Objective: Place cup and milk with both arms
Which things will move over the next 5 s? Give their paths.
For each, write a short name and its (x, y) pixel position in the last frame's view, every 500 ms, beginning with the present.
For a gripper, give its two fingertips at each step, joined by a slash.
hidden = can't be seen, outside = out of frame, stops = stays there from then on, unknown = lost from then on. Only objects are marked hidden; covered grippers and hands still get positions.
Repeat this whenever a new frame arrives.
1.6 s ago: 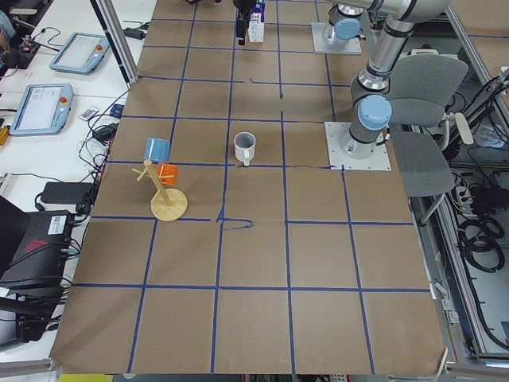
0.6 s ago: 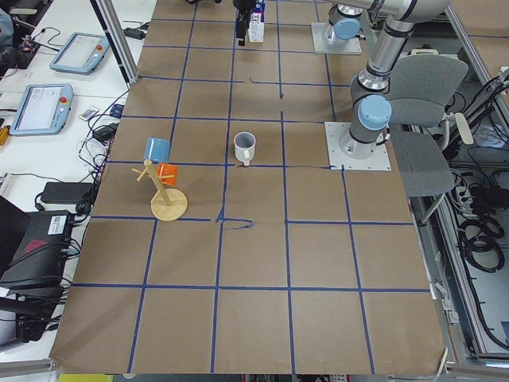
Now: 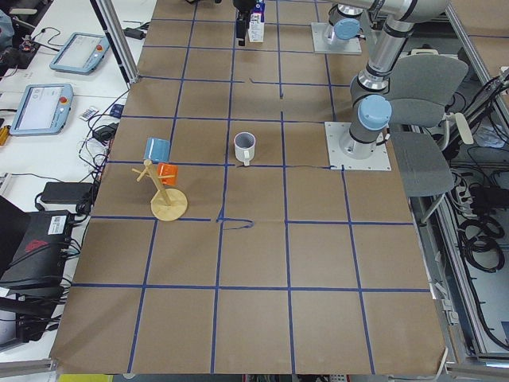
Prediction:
robot's left gripper: (242, 47)/(246, 31) (243, 49)/(247, 34) (243, 49)/(247, 33) (243, 49)/(247, 33) (243, 49)/(246, 33) (244, 49)/(247, 34) (244, 49)/(247, 33) (244, 61)/(246, 45) (244, 102)/(248, 85) (249, 133)/(251, 116) (249, 139)/(251, 125)

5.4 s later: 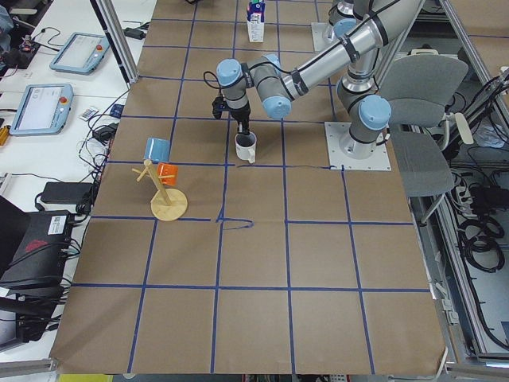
white mug: (246, 146) (249, 119) (253, 91) (256, 74) (259, 73) stops
blue and white milk carton: (256, 22) hidden hidden hidden hidden (256, 22) (256, 22) (256, 22) (255, 29) (254, 36) (253, 42)
robot's left gripper: (248, 135)/(248, 134) (240, 121)/(240, 120) (245, 77)/(245, 77) (261, 62)/(261, 61) (265, 62)/(266, 61) (263, 60)/(266, 49) (250, 46)/(252, 31) (244, 48)/(245, 32) (245, 57)/(246, 41) stops
robot's right gripper: outside outside outside (250, 4)/outside (254, 9)/outside (257, 12)/(258, 2) (258, 13)/(260, 5) (258, 11)/(259, 7) (251, 10)/(253, 7) (251, 22)/(253, 19) (258, 32)/(259, 28)

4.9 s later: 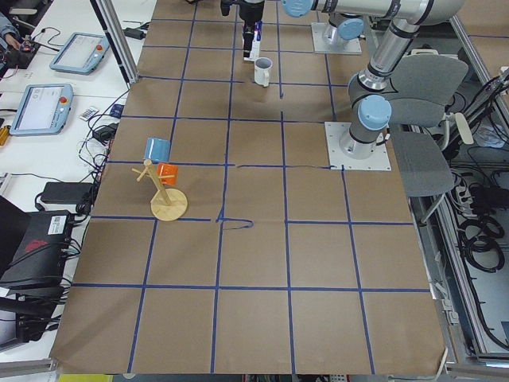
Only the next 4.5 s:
robot's right gripper: (256, 29)/(257, 25) (261, 35)/(262, 32) (262, 37)/(262, 33) (260, 40)/(261, 36) (255, 35)/(257, 26) (246, 9)/outside outside outside stops

